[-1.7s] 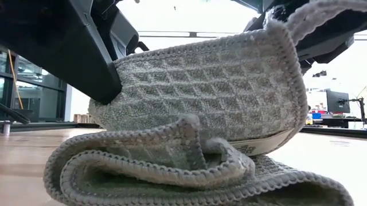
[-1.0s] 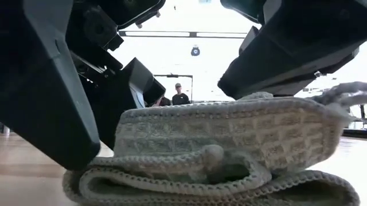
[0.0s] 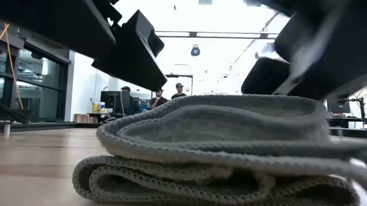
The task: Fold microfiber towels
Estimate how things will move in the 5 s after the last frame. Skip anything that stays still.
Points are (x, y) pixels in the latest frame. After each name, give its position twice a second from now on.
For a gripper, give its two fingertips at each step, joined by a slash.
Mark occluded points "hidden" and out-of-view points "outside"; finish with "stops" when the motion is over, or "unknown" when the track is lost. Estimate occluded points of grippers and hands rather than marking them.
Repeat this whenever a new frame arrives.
gray waffle microfiber towel: (222, 136) (224, 141) (226, 143) (228, 143) (230, 144) stops
robot's left gripper: (164, 36)/outside (165, 33)/outside (162, 37)/outside (159, 42)/outside (158, 41)/outside outside outside (118, 6)/outside (92, 9)/outside (84, 22)/(67, 5) (75, 36)/(57, 19)
robot's right gripper: (309, 79)/(309, 79) (239, 101)/(239, 101) (276, 75)/(275, 75) (270, 98)/(270, 98) (242, 91)/(242, 91) (245, 136)/(245, 136) (203, 26)/(203, 26) outside outside outside outside

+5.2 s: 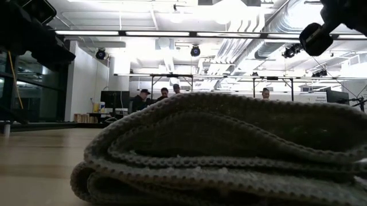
robot's left gripper: (73, 41)/(55, 24) (73, 41)/(55, 24) (73, 41)/(55, 24) (69, 16)/outside (69, 13)/outside (60, 9)/outside (58, 26)/(25, 4) (57, 35)/(23, 16) (34, 32)/outside stops
robot's right gripper: outside (313, 6)/(313, 6) (314, 67)/(314, 67) (358, 50)/(358, 50) outside (366, 48)/(366, 48) stops

